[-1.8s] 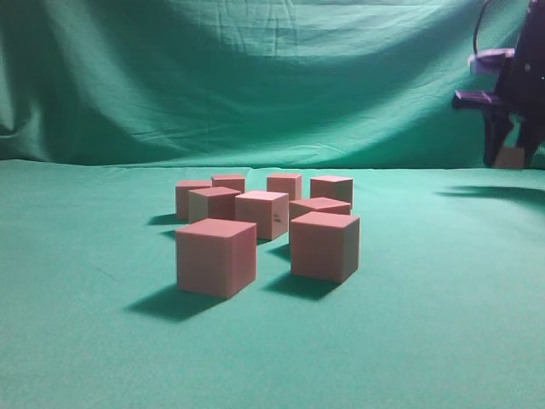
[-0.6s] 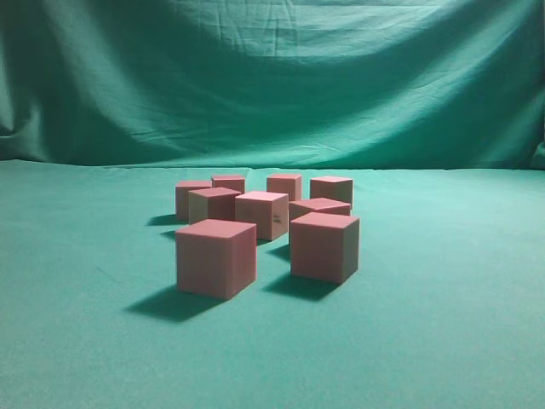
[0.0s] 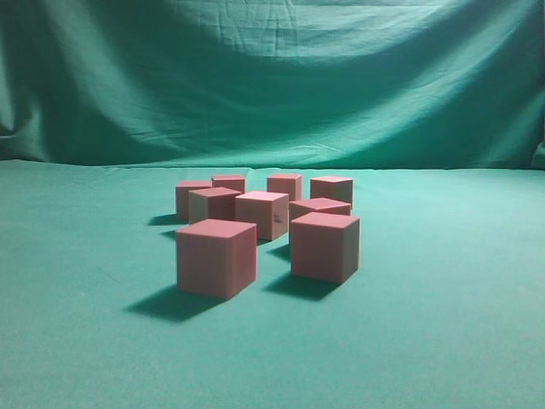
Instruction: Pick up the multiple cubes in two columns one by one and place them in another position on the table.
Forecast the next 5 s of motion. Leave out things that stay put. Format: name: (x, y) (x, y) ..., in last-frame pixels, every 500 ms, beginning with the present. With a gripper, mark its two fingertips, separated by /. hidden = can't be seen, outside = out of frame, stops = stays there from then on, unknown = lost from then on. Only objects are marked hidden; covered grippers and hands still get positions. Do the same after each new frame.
pink cube: hidden hidden (95, 25) (126, 108) (133, 180) (115, 214) (117, 217) (129, 204) (131, 230) stops
black robot gripper: outside outside (48, 33)/(129, 57) (85, 130)/(152, 126) (95, 211)/(157, 189) (75, 246)/(142, 224) (77, 248)/(143, 226) (90, 233)/(153, 212) (92, 258)/(156, 236) stops

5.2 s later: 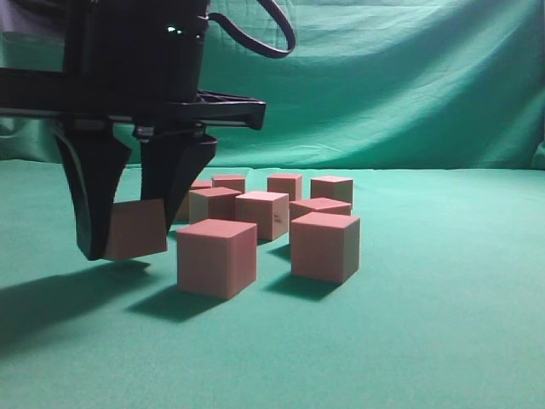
pink cube: (131, 230) (135, 231) (131, 231) (127, 234) (128, 243) (128, 248) stops
black robot gripper: (93, 258)/(158, 236) (96, 260)/(161, 238) (92, 260)/(157, 237) (79, 264)/(159, 238) (59, 276)/(172, 242) (29, 265)/(183, 226) outside outside outside outside outside

